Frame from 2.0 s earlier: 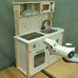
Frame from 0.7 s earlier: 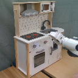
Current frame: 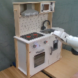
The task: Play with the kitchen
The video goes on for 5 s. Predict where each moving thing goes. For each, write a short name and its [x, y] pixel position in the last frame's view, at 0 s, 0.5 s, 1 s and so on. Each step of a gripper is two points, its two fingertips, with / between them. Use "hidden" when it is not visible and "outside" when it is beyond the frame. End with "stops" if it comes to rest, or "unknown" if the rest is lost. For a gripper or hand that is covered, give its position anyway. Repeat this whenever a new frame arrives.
gripper: [52, 33]/[55, 37] [54, 32]/[57, 35] [55, 29]/[59, 31] [56, 26]/[60, 28] [56, 24]/[60, 25] [57, 21]/[61, 22] [57, 18]/[61, 19] [56, 16]/[60, 16] [55, 13]/[59, 13] [54, 10]/[58, 10] [52, 10]/[56, 10]

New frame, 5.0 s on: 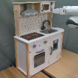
white toy microwave door: [47, 7] [47, 7] [47, 7] [47, 7] [47, 7] [47, 7] [47, 7] [47, 7] [48, 7] [48, 7] [49, 7]
gripper: [52, 10]/[56, 10] [50, 12]/[54, 11] [48, 13]/[52, 12] [46, 13]/[51, 12] [45, 12]/[49, 12] [43, 12]/[48, 11] [42, 11]/[46, 11] [42, 10]/[44, 10] [44, 9]/[44, 9] [46, 9]/[46, 9] [47, 10]/[47, 10]

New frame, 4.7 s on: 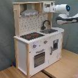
gripper: [46, 10]/[46, 10] [47, 10]/[47, 10] [48, 9]/[48, 9] [46, 8]/[50, 8] [48, 4]/[52, 4] outside/[55, 1] outside outside outside outside outside/[53, 1]

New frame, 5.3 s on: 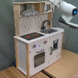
gripper: outside/[52, 2] outside/[50, 4] outside/[50, 4] outside/[49, 5] outside/[48, 5] outside/[48, 5] outside/[47, 5] outside/[45, 5] outside/[44, 6] outside/[44, 6] [42, 3]/[42, 10]

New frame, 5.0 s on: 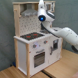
white toy microwave door: [49, 8] [49, 8] [49, 8] [50, 8] [51, 8] [53, 8] [54, 8] stops
gripper: [42, 3]/[42, 10] [42, 7]/[42, 7] [43, 8]/[43, 8] [46, 8]/[46, 8] [50, 8]/[50, 8] [52, 9]/[52, 9] [53, 8]/[53, 8] [52, 7]/[51, 10] [51, 5]/[51, 12] [49, 5]/[49, 12] [48, 4]/[49, 12]

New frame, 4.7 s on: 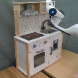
gripper: [48, 5]/[49, 12] [48, 5]/[49, 12] [48, 8]/[50, 15] [48, 11]/[50, 18] [47, 15]/[49, 22] [46, 20]/[48, 26] [46, 24]/[47, 30] [47, 28]/[48, 35] [48, 33]/[49, 39] [49, 38]/[49, 44] [50, 42]/[50, 49]

